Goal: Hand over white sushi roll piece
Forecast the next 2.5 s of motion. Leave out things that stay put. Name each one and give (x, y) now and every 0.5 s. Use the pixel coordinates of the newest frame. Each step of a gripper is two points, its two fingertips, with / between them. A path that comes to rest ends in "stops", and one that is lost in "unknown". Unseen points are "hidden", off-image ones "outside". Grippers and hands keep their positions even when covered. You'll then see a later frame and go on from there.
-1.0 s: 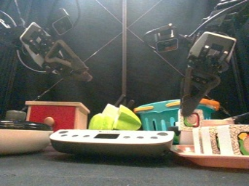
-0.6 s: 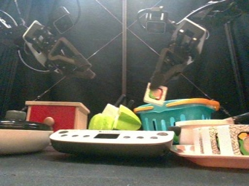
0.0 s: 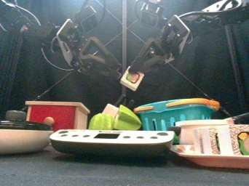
white sushi roll piece: (132, 79) (134, 76) (134, 76) (133, 76) (128, 74) (125, 75)
robot's left gripper: (114, 68)/(110, 57) (120, 74)/(120, 61) (123, 77)/(124, 67) (122, 73)/(123, 64) (116, 69)/(116, 60) (114, 68)/(114, 58)
robot's right gripper: (135, 64)/(133, 71) (137, 62)/(135, 68) (137, 62)/(135, 68) (139, 65)/(137, 71) (140, 67)/(138, 73) (139, 70)/(138, 76)

